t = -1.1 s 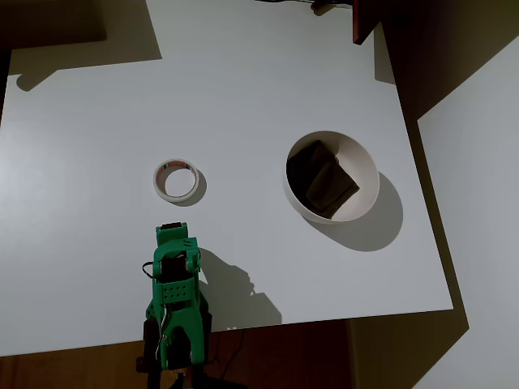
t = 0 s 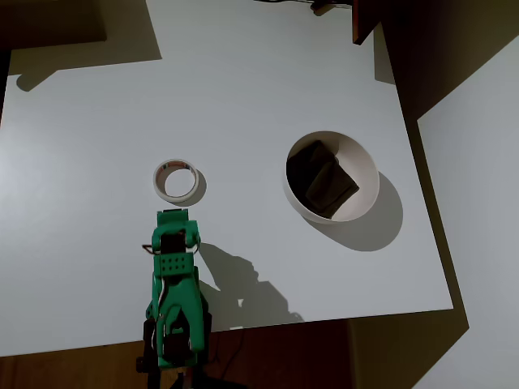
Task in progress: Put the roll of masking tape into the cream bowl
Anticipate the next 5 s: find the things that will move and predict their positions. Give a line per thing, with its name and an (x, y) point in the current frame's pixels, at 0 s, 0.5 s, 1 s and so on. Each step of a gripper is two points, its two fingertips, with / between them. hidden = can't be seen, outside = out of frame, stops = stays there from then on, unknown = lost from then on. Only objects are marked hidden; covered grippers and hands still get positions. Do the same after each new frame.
roll of masking tape: (176, 180) (176, 180) (176, 180) (176, 180) (176, 180) (175, 179) (174, 180) (170, 171) (185, 166) (234, 161) (306, 155)
gripper: (175, 222)/(175, 222) (178, 206)/(178, 206) (177, 198)/(179, 180) (176, 200)/(178, 181) (175, 201)/(177, 182) (175, 200)/(177, 187) (175, 200)/(176, 197) (172, 192)/(173, 189) (176, 193)/(177, 189) (224, 184)/(225, 181) (297, 169)/(299, 166)

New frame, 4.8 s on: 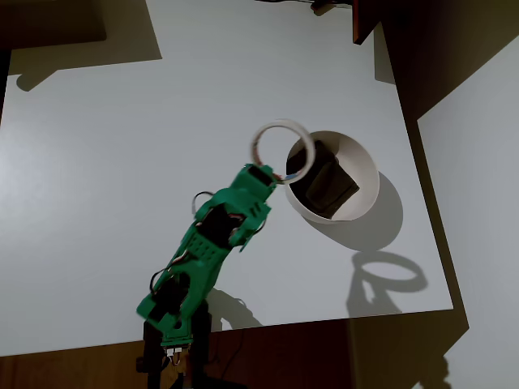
roll of masking tape: (283, 152) (341, 160) (337, 170) (330, 180) (324, 185) stops
gripper: (269, 172)/(271, 169) (326, 174)/(329, 172) (329, 186)/(331, 185) (329, 187)/(339, 181) (325, 180)/(325, 180) (270, 153)/(270, 153) (185, 162)/(185, 162) (168, 202)/(168, 202) (171, 223)/(171, 223) (174, 230)/(174, 230) (175, 230)/(175, 230)

